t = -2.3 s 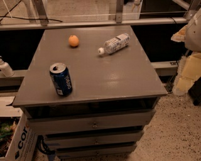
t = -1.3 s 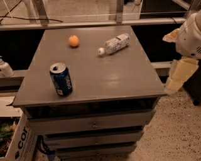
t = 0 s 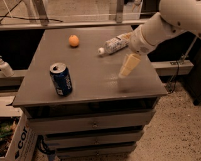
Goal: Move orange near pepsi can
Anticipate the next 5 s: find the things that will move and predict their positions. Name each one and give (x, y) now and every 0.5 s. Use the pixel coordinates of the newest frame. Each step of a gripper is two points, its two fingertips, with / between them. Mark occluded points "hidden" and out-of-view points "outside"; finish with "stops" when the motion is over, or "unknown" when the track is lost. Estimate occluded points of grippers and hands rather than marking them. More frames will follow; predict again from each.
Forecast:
robot gripper: (121, 76)/(123, 36) (108, 69)/(112, 33) (103, 66)/(109, 32) (99, 65)/(107, 32) (93, 61)/(103, 30) (86, 56)/(98, 28) (80, 53)/(93, 28) (75, 52)/(88, 29) (69, 52)/(83, 29) (67, 51)/(78, 32) (67, 47)/(72, 37)

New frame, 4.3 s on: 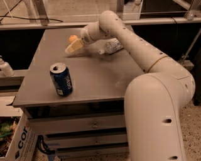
orange: (74, 41) (73, 41) (74, 40) (75, 40) (76, 40) (76, 43) (76, 47) (78, 51) (82, 58) (81, 65) (81, 73)
robot gripper: (67, 52)/(81, 30) (67, 48)/(74, 35) (68, 46)/(72, 37) (71, 45)/(73, 36) (72, 45)/(74, 36) (72, 49)/(75, 39) (73, 53)/(75, 43) (74, 58)/(77, 47) (79, 64)/(81, 53) (78, 72)/(80, 61) (77, 81)/(79, 69)

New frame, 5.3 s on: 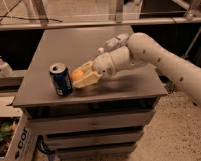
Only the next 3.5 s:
orange: (78, 77) (76, 81) (76, 83) stops
blue pepsi can: (61, 80) (59, 80) stops
robot gripper: (75, 85)/(76, 71) (72, 89)/(74, 75) (72, 92)/(73, 78) (72, 93)/(73, 78) (73, 94)/(74, 79) (80, 101)/(77, 70) (86, 99)/(82, 64) (94, 92)/(92, 57)

